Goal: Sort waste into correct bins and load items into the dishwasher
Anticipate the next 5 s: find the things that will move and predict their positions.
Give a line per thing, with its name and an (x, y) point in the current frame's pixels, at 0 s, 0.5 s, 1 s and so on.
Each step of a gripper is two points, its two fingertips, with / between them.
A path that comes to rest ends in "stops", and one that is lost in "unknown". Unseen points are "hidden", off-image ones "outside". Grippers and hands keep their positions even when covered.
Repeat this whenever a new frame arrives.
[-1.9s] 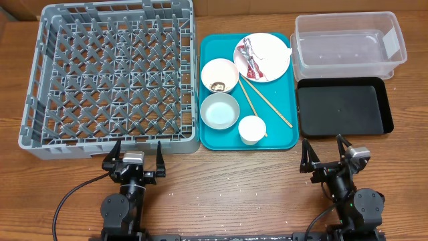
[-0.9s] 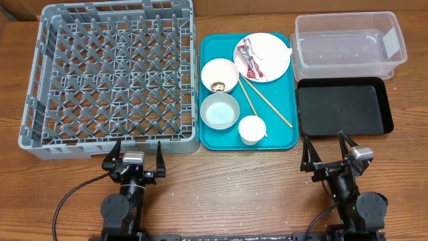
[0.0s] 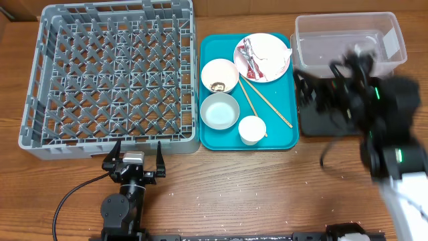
white crumpled napkin: (271, 55) (271, 55) (271, 55) (271, 55) (271, 55) (270, 54) (268, 52) (267, 52) (273, 46) (297, 29) (324, 21)
robot's right gripper: (292, 67)/(326, 59) (260, 50)/(288, 45) (235, 71)/(257, 51) (236, 63)/(259, 49) (251, 54)/(278, 44) (255, 60)/(281, 51) (256, 62)/(274, 56) (263, 65)/(267, 64) (267, 46)/(267, 46) (295, 7)/(295, 7) (334, 5)/(334, 5)

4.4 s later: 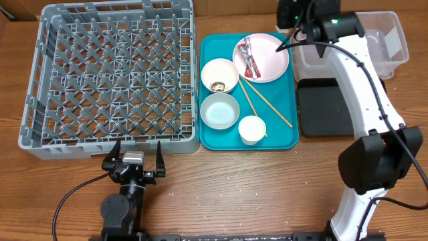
white crumpled napkin: (292, 31) (319, 23) (332, 43) (335, 49) stops
red and silver wrapper: (248, 58) (248, 58) (248, 58) (248, 58) (255, 48) (264, 35) (272, 23) (290, 28) (310, 37) (330, 47) (334, 49)
robot's right gripper: (288, 7)/(288, 7) (326, 4)/(326, 4) (343, 30)/(343, 31) (304, 20)/(331, 32) (245, 43)/(268, 40) (247, 70)/(265, 67) (260, 58)/(260, 58) (323, 33)/(342, 48) (257, 40)/(280, 46) (218, 67)/(234, 69) (222, 86)/(238, 89)

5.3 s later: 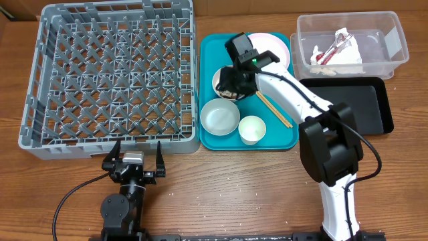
pale pink bowl: (231, 82) (231, 84) (231, 84) (232, 82) (235, 78) (272, 84) (308, 91) (331, 95) (333, 97) stops
brown food scrap: (227, 93) (226, 92) hidden hidden (233, 87) (271, 92) (308, 97) (330, 100) hidden hidden hidden
white rice: (230, 86) (230, 87) hidden hidden (235, 81) (272, 87) (308, 92) (333, 99) (338, 108) (344, 117) (343, 117)
robot's right gripper: (222, 83)/(238, 85) (213, 79)/(227, 77) (212, 89)/(220, 87) (219, 85)/(219, 85) (220, 76)/(220, 76) (296, 61)/(296, 61) (313, 70)/(314, 70) (308, 87)/(308, 87) (324, 90)/(324, 90) (338, 91)/(338, 91) (345, 82)/(345, 82)

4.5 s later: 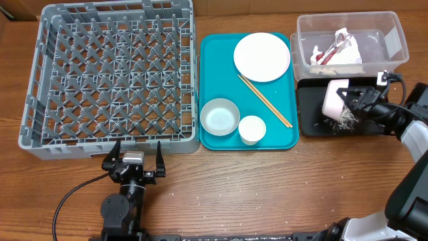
pale pink bowl: (335, 99) (336, 96) (337, 94) (337, 92) (338, 91) (338, 90) (338, 87) (346, 84) (350, 78) (336, 80) (322, 80)
robot's right gripper: (338, 91)/(338, 91) (345, 82)/(345, 82) (347, 79)/(347, 79) (348, 78)/(348, 78) (348, 77)/(348, 77) (348, 75)/(348, 76) (350, 72)/(350, 72) (359, 69)/(359, 69) (362, 64)/(362, 64) (346, 66)/(346, 66) (310, 90)/(310, 91)

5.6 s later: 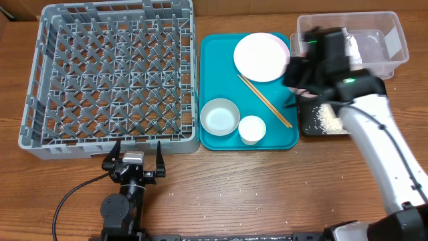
pale pink bowl: (307, 80) hidden (249, 84) (245, 86) (241, 89) stops
white cup: (252, 130) (252, 130) (252, 130) (252, 130) (252, 130) (256, 125) (264, 112) (272, 100) (276, 90) (273, 83) (252, 84)
robot's left gripper: (120, 141)/(157, 143) (120, 141)/(157, 143) (120, 141)/(157, 143) (120, 141)/(157, 143) (120, 141)/(157, 143) (120, 141)/(157, 143) (119, 141)/(156, 142) (118, 139)/(155, 140) (109, 130)/(146, 126) (140, 98)/(168, 94) (198, 109)/(192, 79)
robot's right gripper: (285, 69)/(285, 69) (243, 77)/(243, 77) (233, 87)/(233, 87) (228, 90)/(234, 89) (232, 88)/(249, 88) (258, 119)/(279, 123) (264, 130)/(270, 131) (272, 129)/(272, 129) (300, 93)/(300, 93) (293, 91)/(293, 91) (266, 77)/(266, 77)

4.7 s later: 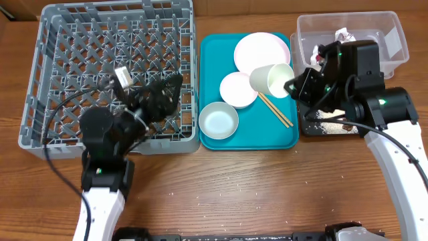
white cup: (272, 80) (240, 86) (214, 93) (206, 97) (198, 99) (191, 100) (186, 90) (180, 80) (175, 77) (173, 103) (174, 122)
robot's left gripper: (163, 81)/(179, 74) (206, 123)/(200, 89) (203, 118)/(200, 92) (192, 103)/(189, 91) (195, 108)/(192, 97) (195, 109)/(192, 97) (195, 106)/(193, 99) (182, 96)/(180, 91) (163, 82)/(169, 70) (156, 112)/(176, 105) (161, 123)/(181, 118)
robot's right gripper: (285, 86)/(285, 86) (253, 83)/(253, 83) (229, 98)/(230, 98) (219, 91)/(219, 91) (217, 91)/(217, 91) (205, 104)/(205, 104) (204, 103)/(204, 103) (215, 95)/(226, 103) (228, 95)/(243, 104) (230, 100)/(249, 110) (232, 102)/(253, 112)

